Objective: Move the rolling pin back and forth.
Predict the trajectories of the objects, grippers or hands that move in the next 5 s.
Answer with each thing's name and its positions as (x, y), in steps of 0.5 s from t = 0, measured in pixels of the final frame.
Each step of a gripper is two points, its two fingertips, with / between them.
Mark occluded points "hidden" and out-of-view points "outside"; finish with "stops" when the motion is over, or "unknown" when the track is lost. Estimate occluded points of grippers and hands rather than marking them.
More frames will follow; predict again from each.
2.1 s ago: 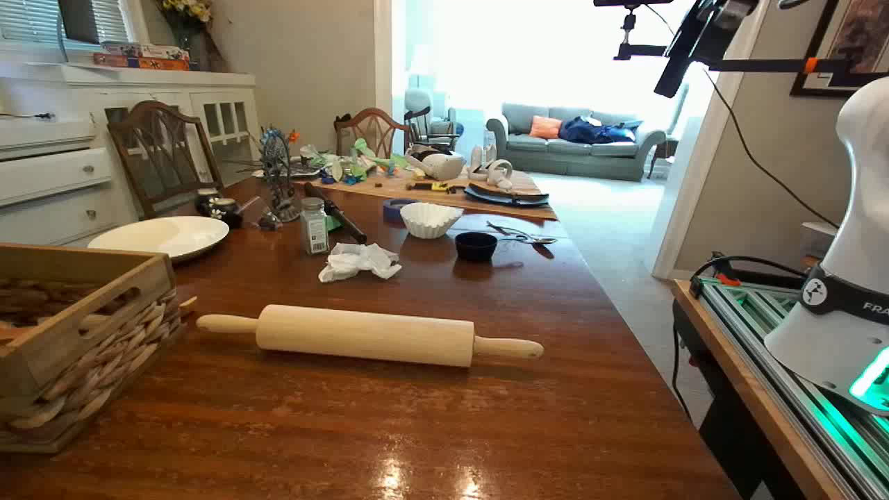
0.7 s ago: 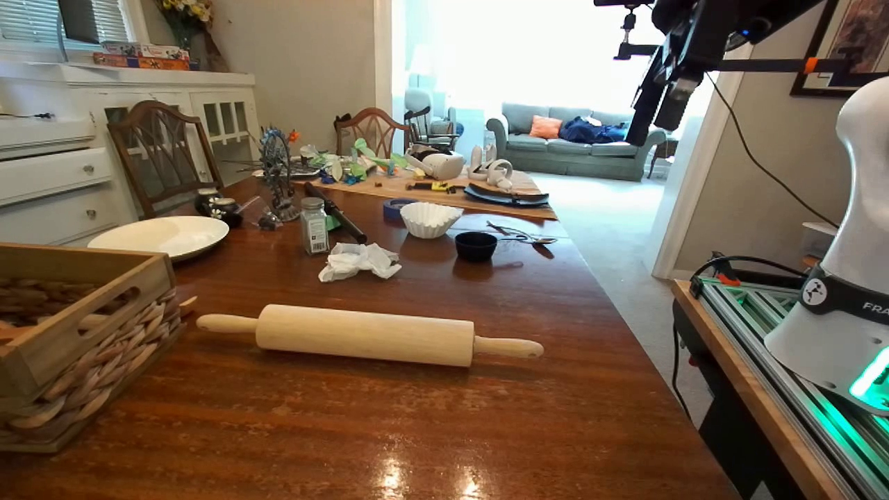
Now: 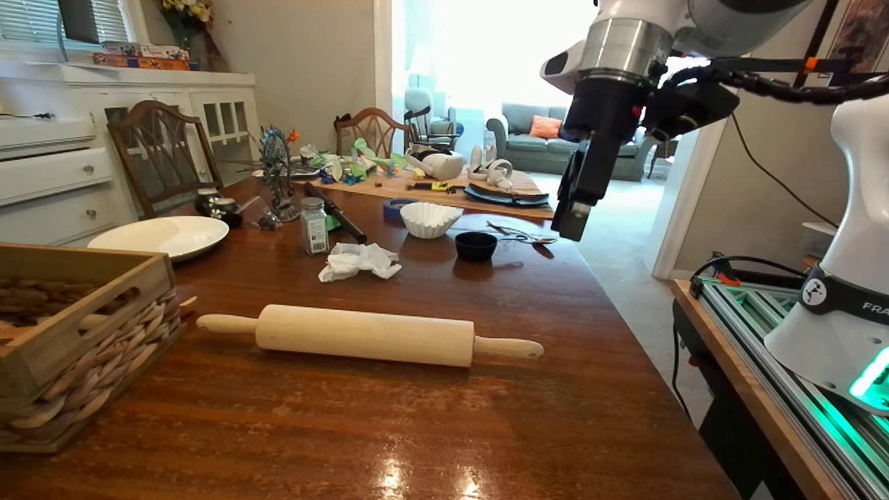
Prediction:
wooden rolling pin: (365, 336) (365, 336) (365, 336) (365, 336) (365, 336) (365, 336) (365, 336) (365, 336) (362, 335) (361, 330) (381, 313)
gripper: (558, 233)/(568, 240) (543, 285)/(563, 308) (518, 313)/(529, 344) (517, 317)/(523, 348) (522, 323)/(525, 363) (510, 321)/(510, 362) (507, 321)/(510, 362) (507, 340)/(509, 360) (501, 347)/(502, 359) (501, 341)/(502, 350) (510, 319)/(513, 326)

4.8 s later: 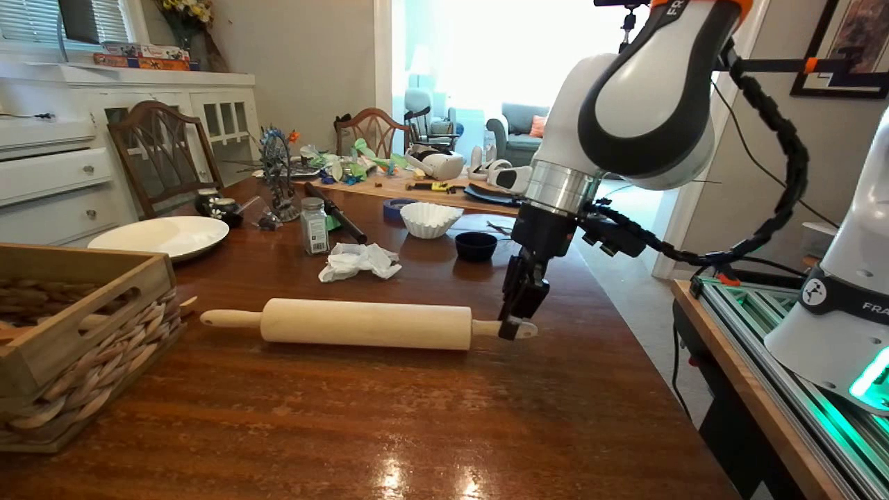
wooden rolling pin: (367, 324) (402, 298) (422, 283) (442, 269) (436, 280) (413, 326) (388, 401) (375, 396) (382, 322) (399, 285) (396, 289)
gripper: (503, 329)/(506, 336) (521, 304)/(524, 309) (542, 285)/(546, 288) (545, 268)/(548, 271) (544, 278)/(548, 281) (536, 315)/(543, 319) (546, 371)/(558, 377) (535, 370)/(545, 375) (513, 327)/(516, 330) (510, 301)/(510, 302) (511, 298)/(511, 299)

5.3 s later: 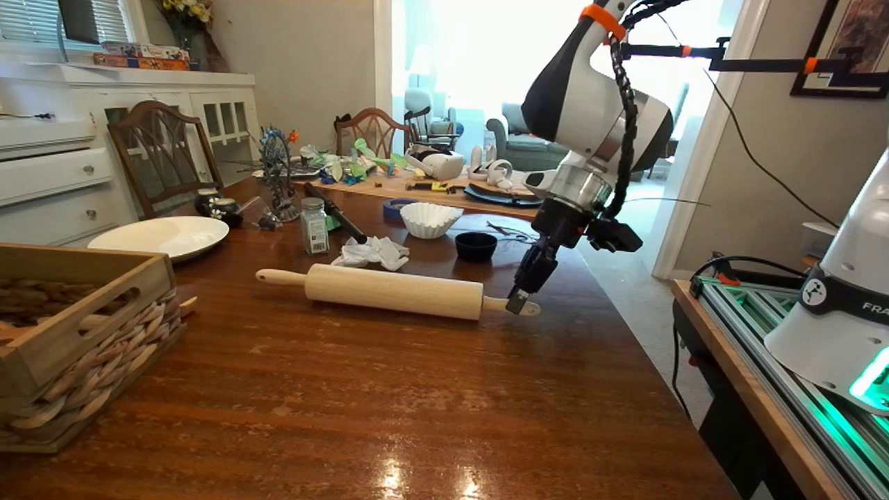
wooden rolling pin: (394, 292) (380, 315) (369, 361) (366, 390) (368, 392) (381, 346) (394, 300) (407, 289) (410, 297) (413, 308) (399, 350)
gripper: (510, 308)/(512, 312) (512, 327)/(517, 333) (521, 360)/(532, 368) (521, 364)/(532, 373) (529, 364)/(539, 375) (531, 354)/(537, 364) (518, 315)/(518, 320) (520, 289)/(518, 292) (527, 291)/(525, 295) (536, 319)/(539, 326) (538, 339)/(546, 348)

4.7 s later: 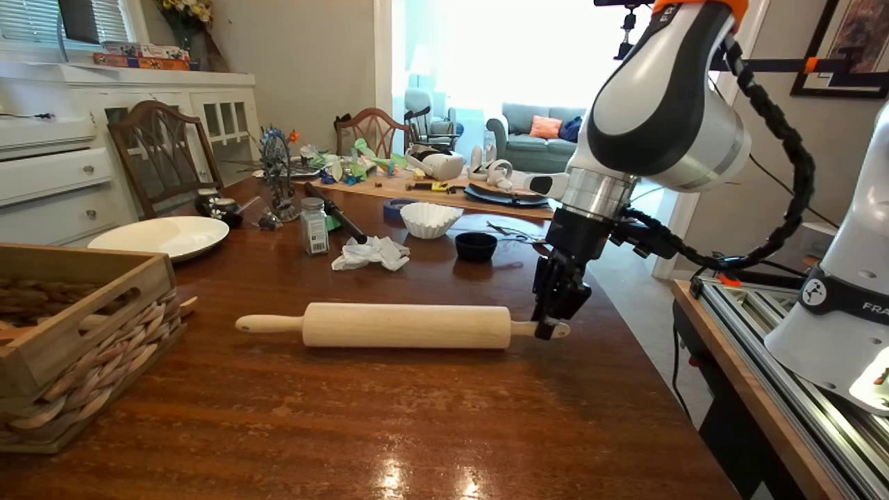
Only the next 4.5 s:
wooden rolling pin: (406, 326) (395, 361) (391, 380) (388, 367) (388, 339) (388, 319) (389, 312) (390, 303) (390, 295) (390, 292)
gripper: (536, 328)/(541, 336) (535, 340)/(544, 350) (529, 338)/(540, 348) (527, 332)/(537, 343) (521, 317)/(527, 326) (517, 308)/(522, 317) (511, 289)/(522, 314) (508, 256)/(515, 283) (531, 234)/(537, 252) (541, 227)/(546, 240)

